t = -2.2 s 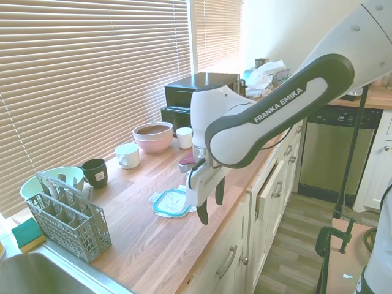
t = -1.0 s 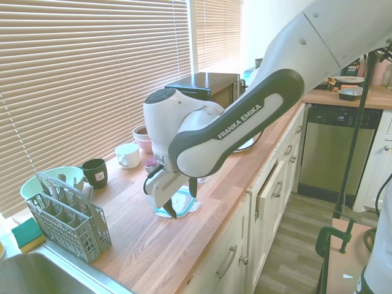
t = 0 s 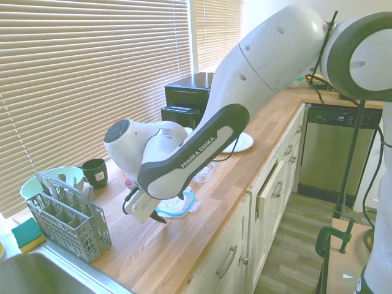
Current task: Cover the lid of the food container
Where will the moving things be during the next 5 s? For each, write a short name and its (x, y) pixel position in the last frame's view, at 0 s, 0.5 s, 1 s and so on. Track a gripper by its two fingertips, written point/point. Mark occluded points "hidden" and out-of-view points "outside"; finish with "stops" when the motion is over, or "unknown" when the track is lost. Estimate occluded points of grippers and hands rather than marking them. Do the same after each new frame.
clear lid with blue rim: (174, 203) (174, 203) (174, 202) (177, 199) (178, 196) (179, 192) (180, 188) (178, 183) (176, 178) (176, 174) (178, 170)
gripper: (179, 199)/(164, 219) (176, 198)/(163, 220) (175, 195)/(163, 218) (179, 190)/(168, 213) (181, 187)/(172, 210) (179, 190)/(173, 207) (177, 192)/(175, 198) (175, 188)/(175, 189) (173, 171)/(173, 171) (178, 164)/(178, 164) (180, 157)/(180, 157)

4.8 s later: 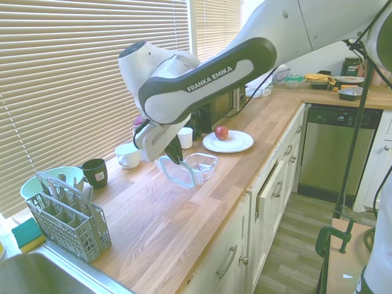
clear lid with blue rim: (176, 171) (182, 165) (188, 158) (195, 154) (197, 156) (197, 151) (200, 151) (203, 148) (203, 147) (200, 149) (202, 151)
clear glass food container: (199, 167) (199, 167) (199, 167) (199, 167) (199, 167) (199, 166) (202, 162) stops
gripper: (179, 159)/(179, 159) (185, 152)/(185, 152) (191, 143)/(191, 143) (199, 140)/(199, 140) (201, 143)/(201, 143) (202, 136)/(202, 136) (204, 136)/(204, 136) (210, 133)/(210, 133) (208, 132)/(208, 132) (207, 135)/(207, 135) (211, 141)/(211, 141)

